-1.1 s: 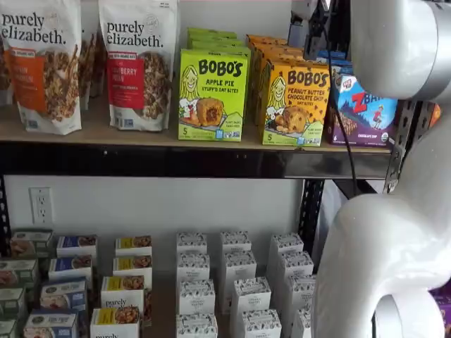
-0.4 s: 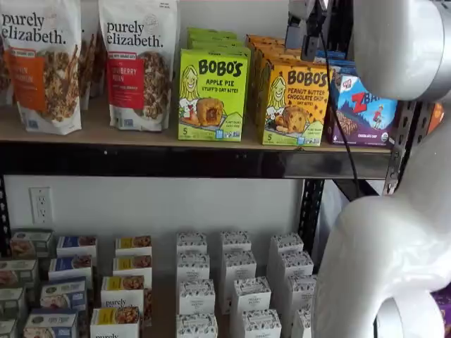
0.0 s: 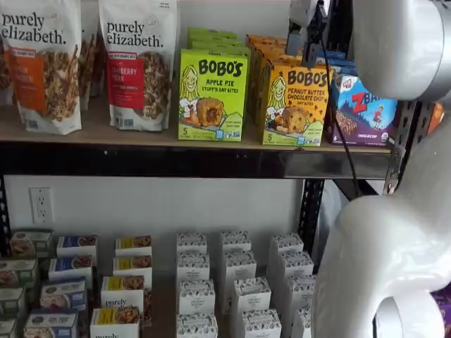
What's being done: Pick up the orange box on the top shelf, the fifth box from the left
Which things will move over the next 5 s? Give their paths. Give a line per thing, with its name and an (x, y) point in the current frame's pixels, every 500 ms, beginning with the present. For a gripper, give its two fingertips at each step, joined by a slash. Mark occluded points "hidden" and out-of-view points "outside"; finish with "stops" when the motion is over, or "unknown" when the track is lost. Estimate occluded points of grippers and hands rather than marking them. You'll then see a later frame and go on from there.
orange Bobo's peanut butter box: (295, 103) (295, 103) (295, 103) (295, 103) (295, 103) (295, 103) (296, 104) (296, 104) (297, 100) (299, 91) (304, 71)
robot gripper: (291, 55)/(308, 68) (291, 61)/(307, 75) (293, 68)/(309, 83) (291, 73)/(308, 88) (293, 77)/(307, 91) (297, 82)/(306, 93) (299, 84)/(306, 93) (298, 84)/(305, 92) (299, 80)/(305, 89) (301, 71)/(307, 80) (308, 51)/(314, 58)

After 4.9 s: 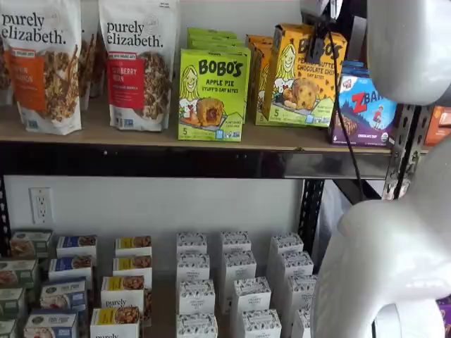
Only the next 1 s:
orange Bobo's peanut butter box: (304, 75) (304, 51) (296, 42)
robot gripper: (307, 56)/(314, 63) (309, 31)/(315, 38) (301, 18)/(307, 25)

